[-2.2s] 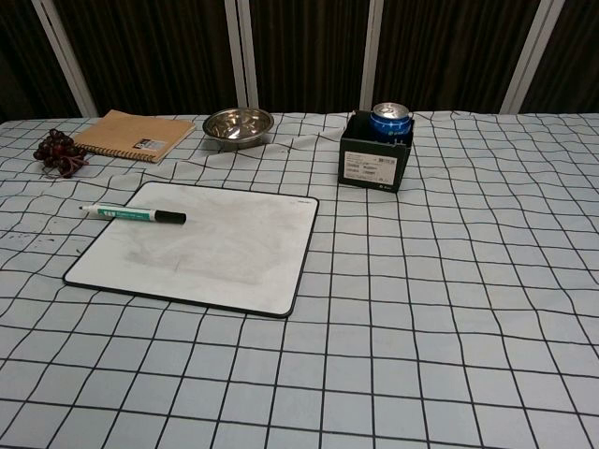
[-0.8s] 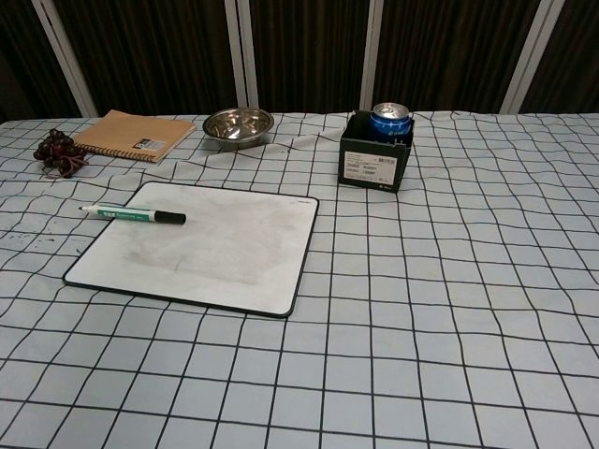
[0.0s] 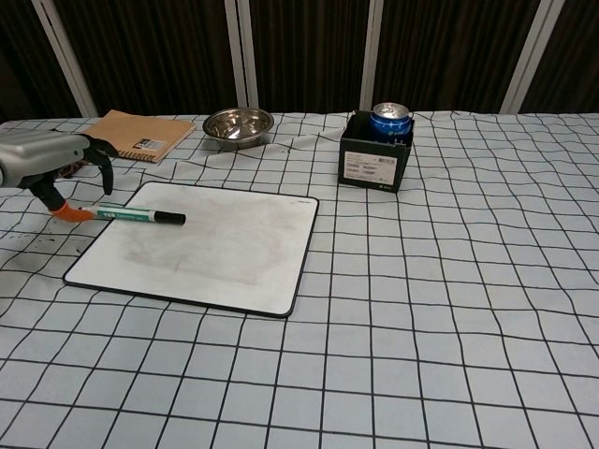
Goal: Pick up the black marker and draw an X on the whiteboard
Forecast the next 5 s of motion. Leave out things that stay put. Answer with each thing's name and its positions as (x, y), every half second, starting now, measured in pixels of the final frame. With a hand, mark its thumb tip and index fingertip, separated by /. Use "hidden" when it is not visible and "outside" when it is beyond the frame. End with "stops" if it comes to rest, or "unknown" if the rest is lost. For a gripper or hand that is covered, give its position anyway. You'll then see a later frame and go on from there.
white and green marker with black cap: (132, 214) (132, 214) (139, 209) (189, 168) (238, 166) (258, 176) (256, 186) (234, 187) (207, 158) (226, 145) (244, 164)
robot hand with orange thumb: (91, 216)/(109, 193) (129, 222)/(144, 202) (146, 218)/(153, 203) (193, 174)/(196, 156) (244, 169)/(244, 152) (265, 179)/(265, 162) (262, 188)/(263, 172) (241, 189)/(240, 172) (213, 160)/(211, 143) (233, 145)/(229, 129) (252, 163)/(247, 147)

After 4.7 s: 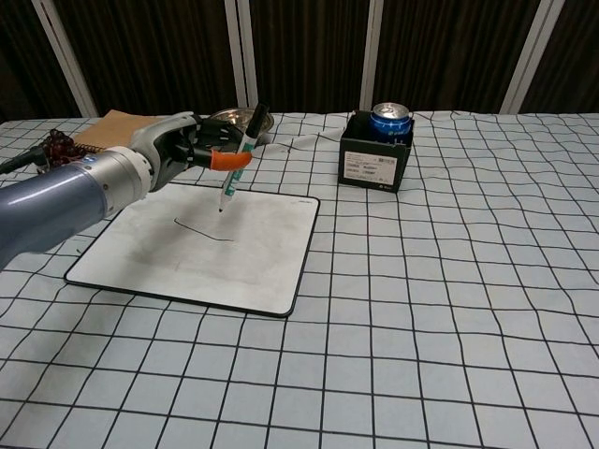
white and green marker with black cap: (242, 158) (246, 169) (240, 177) (210, 189) (197, 132) (220, 129) (241, 160) (245, 172) (251, 180) (257, 149) (233, 133)
robot hand with orange thumb: (250, 157)/(244, 140) (254, 168)/(250, 152) (248, 177)/(245, 162) (219, 188)/(215, 173) (206, 131)/(203, 116) (228, 127)/(224, 112) (249, 158)/(245, 143) (254, 171)/(250, 157) (260, 180)/(257, 166) (265, 148)/(261, 132) (241, 136)/(238, 117)

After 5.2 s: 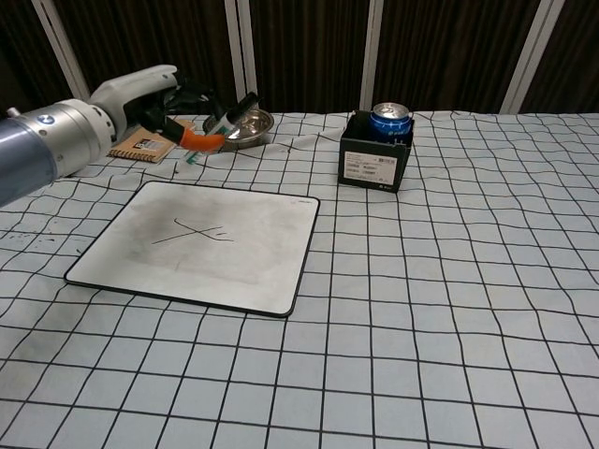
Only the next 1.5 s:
white and green marker with black cap: (215, 134) (96, 196) (63, 223) (80, 234)
robot hand with orange thumb: (223, 139)/(223, 118) (108, 201)/(111, 182) outside outside

